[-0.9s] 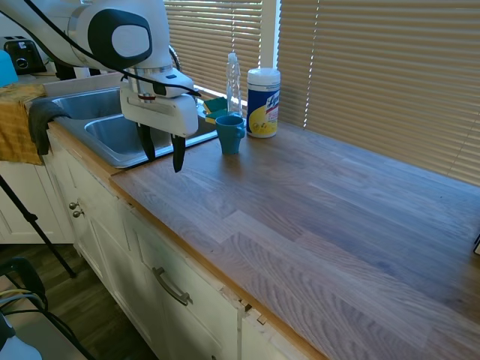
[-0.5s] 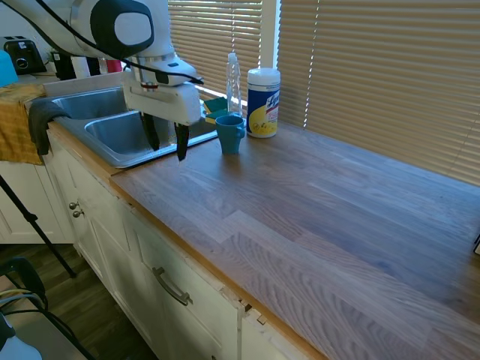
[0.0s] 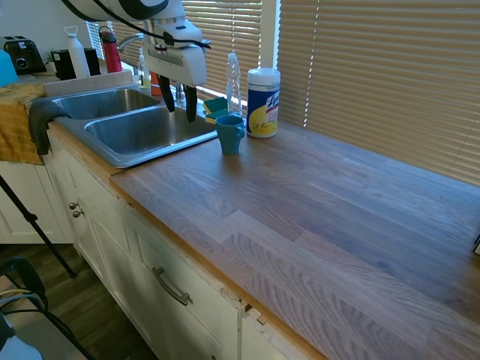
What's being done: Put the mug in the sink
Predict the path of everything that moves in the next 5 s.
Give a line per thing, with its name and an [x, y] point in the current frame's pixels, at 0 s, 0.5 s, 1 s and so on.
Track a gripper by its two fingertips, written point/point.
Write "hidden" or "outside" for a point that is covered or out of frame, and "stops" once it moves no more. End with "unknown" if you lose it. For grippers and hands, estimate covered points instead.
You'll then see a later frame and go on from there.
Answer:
teal mug: [230, 134] [230, 134] [230, 134] [230, 134] [230, 134] [230, 134] [230, 134] [224, 130] [192, 101] [156, 103] [160, 123]
gripper: [193, 120]/[174, 112] [207, 114]/[196, 104] [225, 120]/[220, 109] [230, 132]/[229, 121] [229, 144]/[228, 133] [229, 144]/[228, 136] [229, 145]/[229, 141] [230, 139]/[230, 139] [201, 106]/[201, 106] [163, 107]/[163, 107] [163, 135]/[163, 135]

